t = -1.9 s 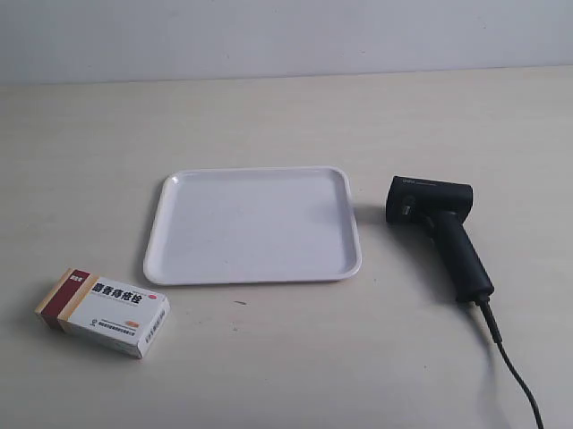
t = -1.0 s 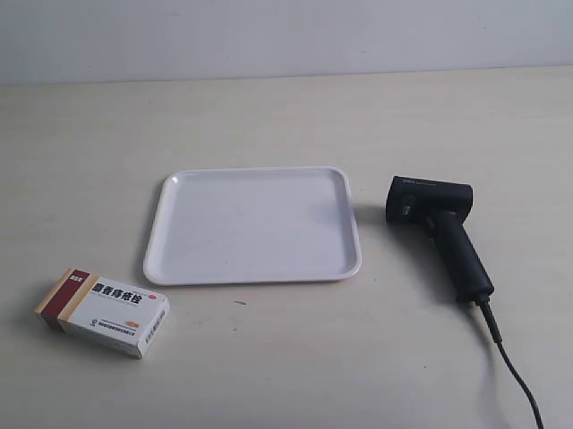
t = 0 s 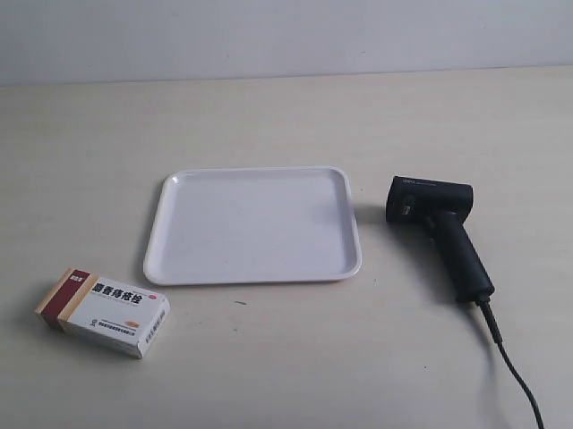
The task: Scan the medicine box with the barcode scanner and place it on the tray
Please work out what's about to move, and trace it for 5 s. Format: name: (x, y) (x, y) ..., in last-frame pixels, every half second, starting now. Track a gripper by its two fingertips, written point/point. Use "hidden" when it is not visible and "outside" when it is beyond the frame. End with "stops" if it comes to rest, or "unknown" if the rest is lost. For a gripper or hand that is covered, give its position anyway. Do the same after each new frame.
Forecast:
white and red medicine box: (104, 313) (104, 313) (104, 313) (104, 313) (105, 312) (104, 309) (101, 282) (129, 213) (142, 186) (148, 192) (155, 201)
black barcode scanner: (441, 231) (441, 231) (441, 231) (441, 231) (441, 231) (441, 231) (441, 231) (441, 231) (441, 231) (446, 228) (430, 227)
robot's left gripper: outside (94, 275)/(95, 275) (82, 331)/(82, 331) (64, 291)/(70, 340) (101, 246)/(90, 337) (107, 284)/(97, 335) (91, 235)/(77, 292) (130, 144)/(121, 199) (139, 160)/(130, 212) (139, 160)/(130, 212) (158, 175)/(150, 224)
robot's right gripper: outside outside outside outside outside outside outside outside (433, 217)/(497, 218) (425, 226)/(471, 226) (392, 224)/(438, 215)

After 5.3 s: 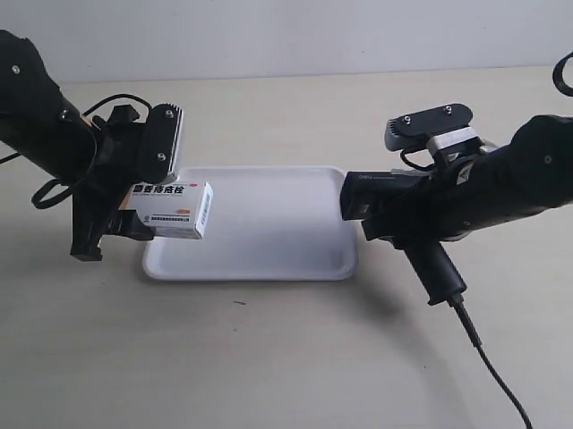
white and red medicine box: (160, 208) (149, 209) (183, 200) (228, 197) (247, 201) (248, 211) stops
black barcode scanner: (403, 229) (393, 221) (421, 209) (439, 211) (437, 223) stops
robot's left gripper: (158, 189)/(147, 237) (149, 193)/(140, 240) (182, 177)/(175, 225) (237, 183)/(236, 226) (242, 182)/(250, 242) (229, 120)/(243, 148) (133, 142)/(137, 144) (40, 210)/(44, 213) outside outside outside
robot's right gripper: (377, 228)/(423, 216) (366, 222)/(410, 205) (412, 203)/(459, 195) (411, 219)/(456, 212) (398, 216)/(466, 211) (464, 84)/(499, 84) outside outside stops

